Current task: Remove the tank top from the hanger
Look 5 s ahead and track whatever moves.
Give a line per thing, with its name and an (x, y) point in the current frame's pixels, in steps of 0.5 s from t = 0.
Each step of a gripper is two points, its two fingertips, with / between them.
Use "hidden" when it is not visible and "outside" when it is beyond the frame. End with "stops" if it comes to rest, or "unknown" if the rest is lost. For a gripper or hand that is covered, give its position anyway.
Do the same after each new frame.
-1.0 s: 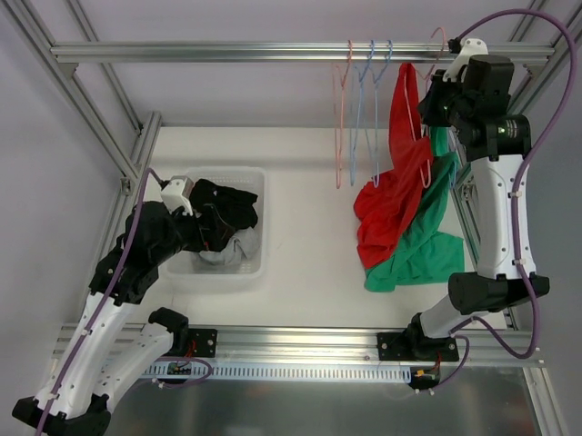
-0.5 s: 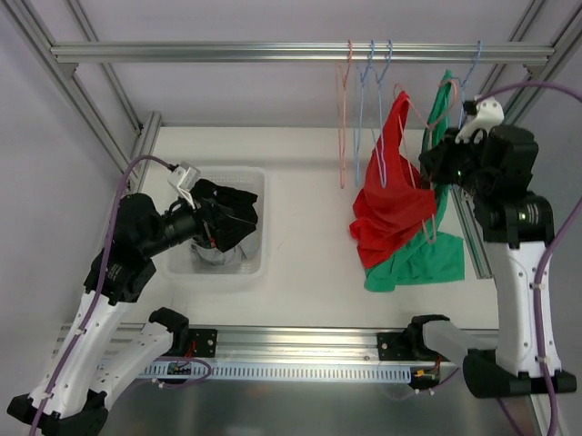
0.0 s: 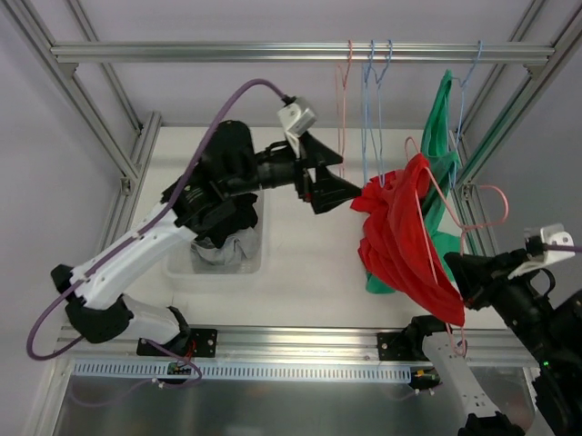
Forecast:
red tank top: (406, 237) (404, 250) (396, 251) (378, 254) (358, 262) (353, 263) (353, 263) (353, 263) (351, 263) (331, 256) (312, 249)
pink wire hanger: (445, 238) (446, 255) (432, 264) (419, 279) (430, 163) (448, 161) (430, 108) (403, 111) (397, 114) stops
robot's left gripper: (344, 159)/(362, 189) (402, 177)/(408, 190) (368, 170)/(369, 170) (308, 175)/(309, 176) (298, 249)/(298, 250) (283, 248)/(290, 252) (283, 246)/(305, 268) (285, 250)/(307, 271) (328, 243)/(353, 262) (343, 262)/(360, 273) (317, 253)/(318, 253)
robot's right gripper: (449, 252)/(449, 252) (451, 276)/(451, 276) (437, 274)/(437, 274) (443, 322)/(443, 322) (420, 173)/(420, 173) (445, 179)/(445, 179) (427, 107)/(427, 107) (398, 112)/(398, 113) (417, 147)/(456, 149) (445, 202)/(489, 200) (443, 208)/(486, 204)

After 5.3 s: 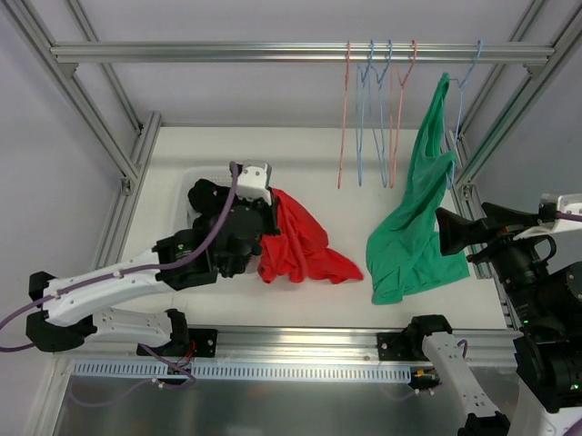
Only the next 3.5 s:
red tank top: (298, 243) (230, 188) (214, 177) (224, 196) (228, 206) (227, 209) stops
robot's left gripper: (277, 195)/(278, 196) (188, 96)/(189, 96) (186, 104)/(187, 104) (214, 143)/(215, 143) (216, 194)/(217, 194) (219, 214)/(219, 213) (185, 197)/(216, 183) (151, 226)/(189, 220)
robot's right gripper: (441, 206)/(484, 202) (438, 200)/(480, 196) (433, 199)/(473, 193) (424, 199)/(463, 192) (413, 200)/(449, 194) (398, 213)/(430, 207) (402, 216)/(436, 214) (420, 247)/(459, 247)

